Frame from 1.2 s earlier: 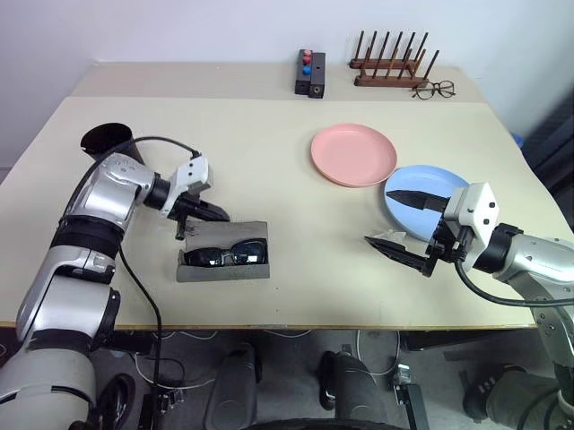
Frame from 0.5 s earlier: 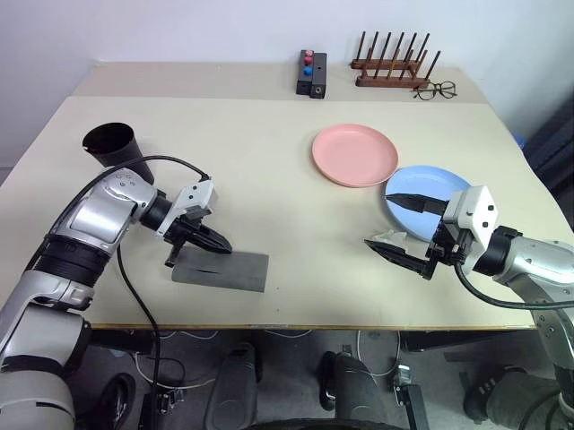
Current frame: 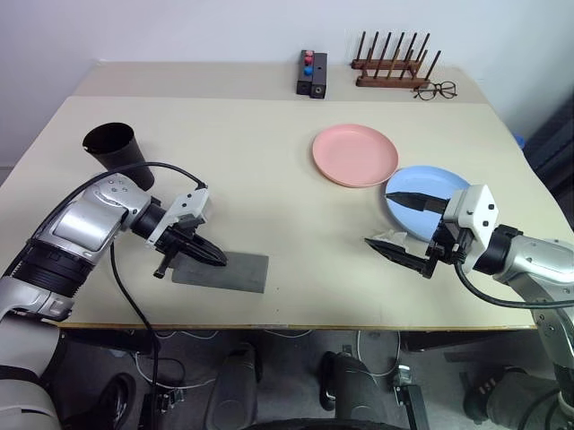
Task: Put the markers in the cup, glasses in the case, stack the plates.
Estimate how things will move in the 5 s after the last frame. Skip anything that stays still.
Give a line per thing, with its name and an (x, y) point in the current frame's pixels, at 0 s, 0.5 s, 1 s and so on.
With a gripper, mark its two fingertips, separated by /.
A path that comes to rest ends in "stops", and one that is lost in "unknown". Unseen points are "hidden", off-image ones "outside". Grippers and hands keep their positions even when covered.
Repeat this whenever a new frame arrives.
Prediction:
gray glasses case: (219, 270) (219, 270) (219, 270) (219, 270) (219, 270) (219, 270) (212, 272) (207, 274) stops
blue plate: (430, 203) (430, 203) (430, 203) (432, 203) (432, 203) (438, 196) (446, 157) (380, 128) (343, 143) (343, 146) (342, 149)
left gripper: (226, 264)/(227, 261) (222, 239)/(229, 210) (247, 194)/(242, 160) (262, 183)/(252, 145) (252, 219)/(248, 185) (252, 219)/(248, 184) (257, 219)/(252, 184) (262, 213)/(257, 176) stops
right gripper: (364, 239)/(385, 195) (363, 235)/(386, 192) (378, 213)/(407, 185) (380, 208)/(408, 191) (384, 212)/(401, 197) (396, 211)/(401, 202) (413, 164)/(420, 158) (350, 142)/(355, 138) (317, 165)/(324, 160) (338, 191)/(352, 176) (359, 217)/(381, 192)

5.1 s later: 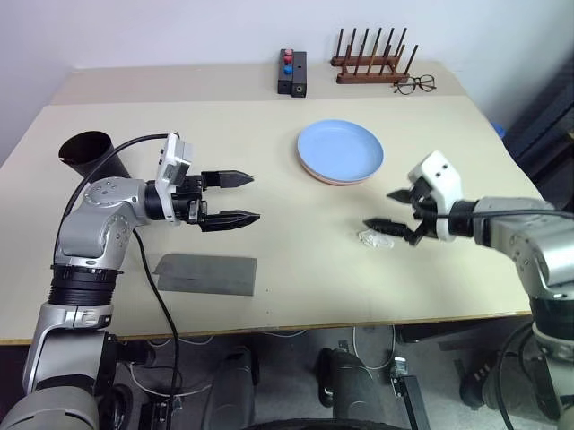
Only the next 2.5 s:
crumpled white tissue: (377, 238) (376, 215) (371, 176) (353, 139) (345, 160) (345, 160)
left gripper: (260, 216)/(254, 179) (259, 215)/(252, 179) (258, 213)/(252, 176) (258, 202)/(248, 165) (250, 196)/(234, 160) (245, 196)/(226, 161)
right gripper: (363, 222)/(387, 195) (364, 219)/(377, 203) (363, 179)/(368, 174) (349, 140)/(359, 130) (353, 174)/(371, 152) (367, 203)/(385, 173)

